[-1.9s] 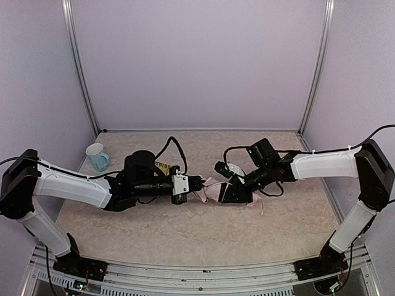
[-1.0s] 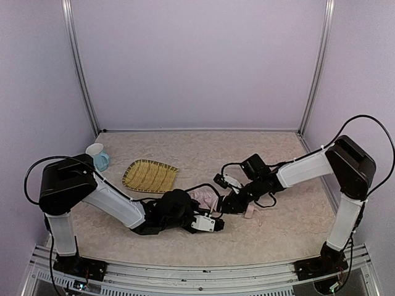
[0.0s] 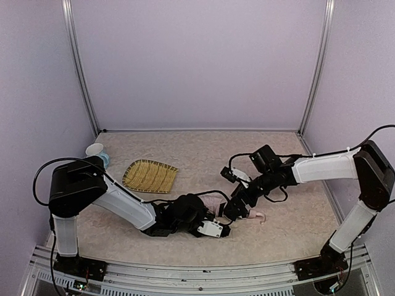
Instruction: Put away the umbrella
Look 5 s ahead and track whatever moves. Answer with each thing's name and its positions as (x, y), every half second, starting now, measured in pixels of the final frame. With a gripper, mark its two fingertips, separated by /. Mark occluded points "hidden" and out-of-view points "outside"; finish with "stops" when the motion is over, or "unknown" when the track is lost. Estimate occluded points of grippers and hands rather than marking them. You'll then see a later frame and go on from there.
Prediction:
pink and black folding umbrella: (227, 208) (226, 208) (225, 208) (225, 209) (225, 209) (226, 210) (231, 217) (231, 215) (231, 213) (228, 209) (224, 205)
robot's left gripper: (213, 218)/(213, 218) (213, 218)/(213, 218) (213, 217)/(213, 218) (196, 198)/(199, 216) (199, 209)/(202, 219) (199, 211)/(202, 225) (205, 195)/(208, 215) (214, 207)/(214, 214) (213, 205)/(213, 210) (210, 204)/(210, 209) (204, 197)/(205, 203)
robot's right gripper: (224, 211)/(233, 197) (212, 211)/(221, 197) (215, 210)/(219, 204) (215, 209)/(219, 203) (215, 208)/(219, 202) (215, 209)/(219, 203) (218, 220)/(219, 211) (219, 221)/(221, 209) (219, 222)/(221, 207) (217, 218)/(219, 206) (213, 209)/(214, 203)

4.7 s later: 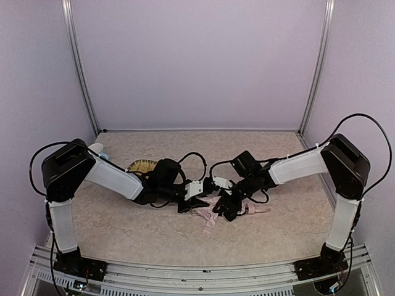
pink and black folding umbrella: (225, 207) (223, 204) (219, 179) (217, 162) (218, 164) (219, 170) (222, 184) (223, 190) stops
robot's left gripper: (207, 199)/(207, 204) (187, 191)/(192, 206) (183, 183)/(189, 195) (194, 179)/(198, 193) (199, 187)/(199, 187) (202, 195)/(202, 195) (199, 205)/(199, 205) (202, 204)/(202, 204) (202, 204)/(202, 204) (202, 205)/(202, 205) (198, 209)/(198, 209)
robot's right gripper: (214, 211)/(216, 205) (212, 207)/(214, 201) (212, 175)/(215, 170) (210, 162)/(213, 157) (212, 164)/(214, 159) (212, 168)/(215, 163) (215, 191)/(219, 189) (213, 193)/(224, 185) (215, 183)/(228, 170) (220, 199)/(233, 185) (224, 198)/(228, 193)

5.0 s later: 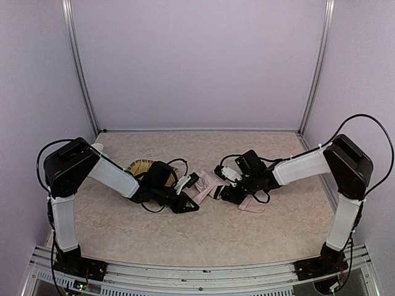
pink and black folding umbrella: (223, 190) (221, 190) (218, 191) (220, 194) (222, 196) stops
robot's left gripper: (198, 208)/(198, 208) (193, 178)/(193, 178) (190, 198)/(190, 198) (201, 220)/(201, 220) (205, 220)/(205, 221) (205, 220)/(205, 220) (205, 215)/(204, 220) (194, 194)/(197, 206) (205, 216)/(210, 225) (209, 220)/(209, 220) (196, 218)/(196, 218)
robot's right gripper: (224, 197)/(228, 193) (221, 199)/(224, 196) (219, 193)/(222, 191) (222, 202)/(225, 200) (224, 201)/(235, 194) (216, 195)/(225, 185) (211, 201)/(220, 193) (211, 201)/(219, 192) (210, 201)/(219, 192) (210, 202)/(218, 192) (210, 204)/(218, 193)

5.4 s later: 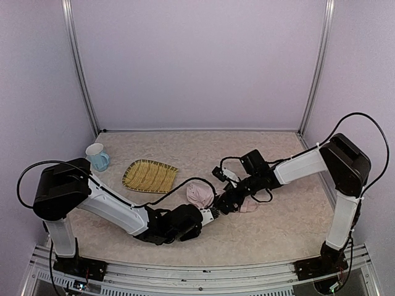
robot's left gripper: (195, 218)/(196, 218) (192, 221)/(193, 221) (198, 228)/(198, 228) (209, 221)/(209, 221) (211, 219)/(211, 219) (211, 219)/(211, 219) (211, 219)/(211, 219) (191, 206)/(194, 216) (182, 176)/(191, 199) (194, 186)/(197, 211) (203, 195)/(206, 214)
robot's right gripper: (214, 207)/(221, 195) (216, 200)/(219, 196) (216, 198)/(220, 197) (219, 195)/(224, 194) (224, 199)/(232, 194) (219, 196)/(229, 188) (213, 196)/(223, 190) (217, 194)/(220, 191) (217, 193)/(219, 189) (219, 204)/(220, 199) (220, 208)/(220, 203)

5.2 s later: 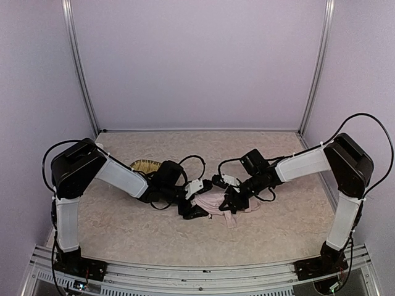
pink and black folding umbrella: (225, 203) (226, 200) (227, 197) (228, 194) (227, 188) (223, 179) (218, 169) (218, 154) (228, 136) (232, 166) (234, 194)
robot's left gripper: (204, 199)/(207, 214) (207, 204)/(207, 208) (206, 197)/(208, 202) (202, 192)/(204, 198) (201, 193)/(203, 199) (201, 193)/(203, 199) (199, 184)/(202, 190) (203, 157)/(206, 161) (211, 140)/(212, 145) (217, 154)/(215, 162) (219, 188)/(215, 196)
robot's right gripper: (220, 209)/(220, 203) (221, 206)/(221, 200) (219, 202)/(225, 182) (232, 189)/(243, 175) (234, 212)/(242, 208) (233, 213)/(233, 213) (225, 203)/(225, 203) (220, 192)/(220, 192) (225, 164)/(225, 164) (229, 143)/(229, 142) (226, 171)/(226, 170)

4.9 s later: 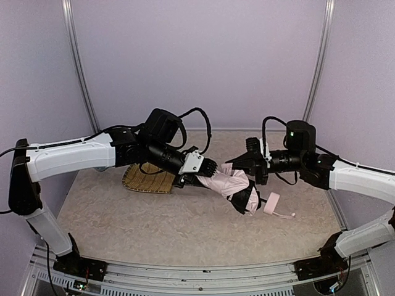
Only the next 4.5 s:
pink and black folding umbrella: (235, 190) (233, 203) (235, 205) (231, 209) (224, 210) (223, 205) (222, 204) (220, 205) (219, 200) (219, 199)
robot's left gripper: (218, 181)/(214, 189) (216, 194)/(213, 202) (218, 200)/(214, 207) (219, 200)/(217, 207) (201, 208)/(200, 215) (203, 195)/(203, 203) (203, 194)/(203, 202) (200, 192)/(200, 200) (199, 189)/(199, 196) (199, 199)/(200, 205)
robot's right gripper: (227, 163)/(227, 162) (225, 182)/(225, 182) (222, 192)/(222, 191) (213, 196)/(212, 187) (235, 152)/(238, 139) (212, 181)/(213, 174) (208, 192)/(209, 186) (218, 199)/(218, 190) (229, 181)/(231, 169) (266, 178)/(274, 175)

